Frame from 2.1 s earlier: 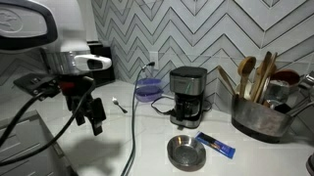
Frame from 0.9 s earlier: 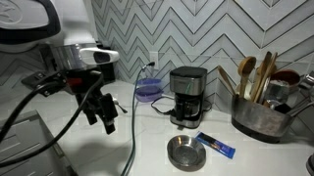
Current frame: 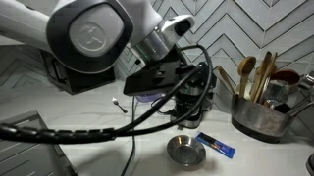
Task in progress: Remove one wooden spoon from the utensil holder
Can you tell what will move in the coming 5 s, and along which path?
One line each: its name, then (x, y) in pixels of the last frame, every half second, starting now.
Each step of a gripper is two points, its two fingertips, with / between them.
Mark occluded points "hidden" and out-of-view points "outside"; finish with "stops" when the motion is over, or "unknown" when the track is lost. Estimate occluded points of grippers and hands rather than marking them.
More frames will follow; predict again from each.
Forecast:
wooden spoon: (243, 89) (243, 89) (243, 89) (243, 89) (243, 89) (243, 89) (243, 89) (244, 88) (245, 84) (247, 79) (248, 74)
gripper: (209, 97)/(181, 100) (226, 96)/(198, 96) (229, 94)/(200, 95) (248, 69)/(217, 73) (256, 52)/(226, 55) (261, 57)/(233, 57) (257, 62)/(242, 62) (251, 62)/(243, 62) (253, 57)/(245, 56) (255, 45)/(247, 45) (259, 34)/(250, 35)

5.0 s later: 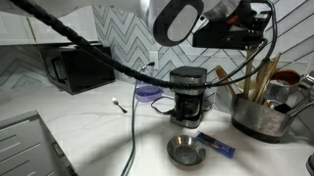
wooden spoon: (248, 74) (249, 68) (246, 86) (246, 89) stops
gripper: (259, 34)/(250, 35) (259, 26)/(250, 27) (262, 12)/(252, 14) (262, 11)/(252, 14) (253, 31)/(235, 36) (265, 38)/(229, 47) (260, 40)/(225, 47) (265, 49)/(230, 54) (265, 55)/(233, 60) (260, 65)/(230, 68) (252, 72)/(238, 73)

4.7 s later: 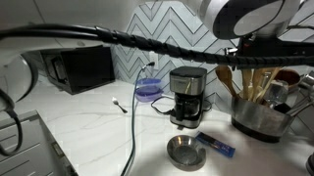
wooden spoon: (246, 90) (248, 90) (247, 86) (246, 75) (246, 57) (242, 44) (232, 47) (230, 53) (228, 58) (217, 69) (207, 80)
gripper: (256, 69)/(233, 71) (248, 71)/(242, 72) (247, 69)/(242, 69) (247, 53)/(241, 54) (248, 32)/(242, 33) (244, 19)/(238, 20) (234, 19)/(229, 20) (230, 24)/(224, 26) (223, 22)/(218, 25) (209, 21)/(204, 24) (200, 31)/(195, 35)

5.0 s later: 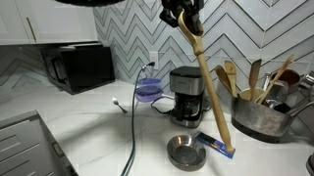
wooden spoon: (207, 80) (191, 93) (182, 95) (151, 84) (134, 72) (131, 68) (126, 72) (106, 90) (107, 106) (114, 108) (114, 106)
gripper: (200, 31)/(195, 35) (188, 47)/(184, 49) (186, 49)/(182, 51) (145, 44)/(142, 47) (128, 43)/(126, 46) (124, 44)/(122, 46) (120, 49)/(118, 52) (101, 68)/(99, 70) (104, 83)/(103, 85) (107, 88)/(106, 90) (107, 88)/(106, 89)

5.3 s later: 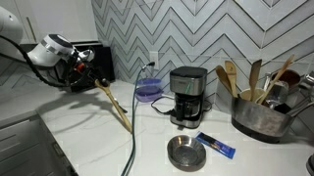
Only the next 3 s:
wooden spoon: (114, 105) (114, 107) (118, 111) (124, 120) stops
gripper: (107, 86)/(106, 88) (105, 88)/(104, 90) (106, 89)/(103, 94) (108, 88)/(102, 99) (107, 86)/(101, 96) (98, 81)/(90, 90) (83, 85)/(74, 92)

